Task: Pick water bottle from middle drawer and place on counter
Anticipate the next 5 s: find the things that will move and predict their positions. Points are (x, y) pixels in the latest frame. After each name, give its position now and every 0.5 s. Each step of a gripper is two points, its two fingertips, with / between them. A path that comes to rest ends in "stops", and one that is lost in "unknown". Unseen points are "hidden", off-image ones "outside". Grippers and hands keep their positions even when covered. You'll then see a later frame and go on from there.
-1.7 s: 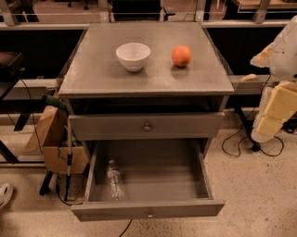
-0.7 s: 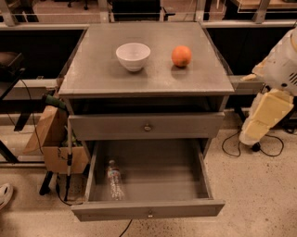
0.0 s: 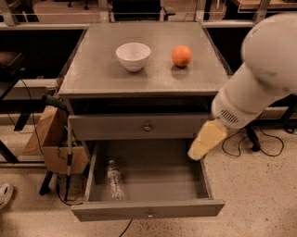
gripper with yellow fingers: (192, 157)/(217, 109) (166, 154)/(191, 116) (151, 158)/(175, 124) (141, 166)/(165, 133) (122, 179)/(146, 149) (104, 190)/(130, 161) (98, 191)/(125, 162) (91, 190)/(122, 163) (91, 190)/(127, 166) (94, 191)/(132, 169) (98, 190)/(136, 172)

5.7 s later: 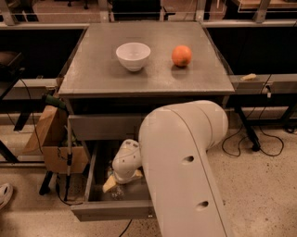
clear plastic water bottle: (115, 181) (116, 181) (117, 180) (122, 177) (127, 174) (135, 168) (147, 159) (141, 153) (143, 155) (144, 149) (147, 130)
gripper with yellow fingers: (105, 190)/(142, 175) (110, 190)/(138, 179) (116, 191)/(134, 183) (121, 189)/(139, 181) (126, 187)/(144, 179) (134, 182)/(152, 175) (144, 173)/(163, 168) (139, 165)/(157, 160) (141, 168)/(159, 161) (143, 162)/(160, 155) (148, 145)/(162, 138)

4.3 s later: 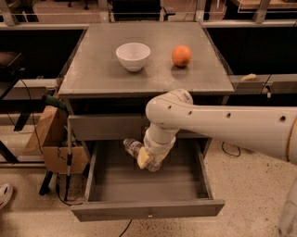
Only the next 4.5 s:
clear plastic water bottle: (142, 155) (146, 136) (151, 113) (159, 90) (171, 80) (180, 76) (183, 73) (179, 70) stops
gripper with yellow fingers: (141, 168)/(159, 161) (146, 151)/(162, 144) (153, 129)/(167, 121) (161, 107)/(177, 99) (170, 94)/(189, 90) (176, 87)/(198, 86) (178, 83)/(201, 85) (174, 79)/(197, 81) (171, 78)/(196, 80) (169, 76)/(195, 80)

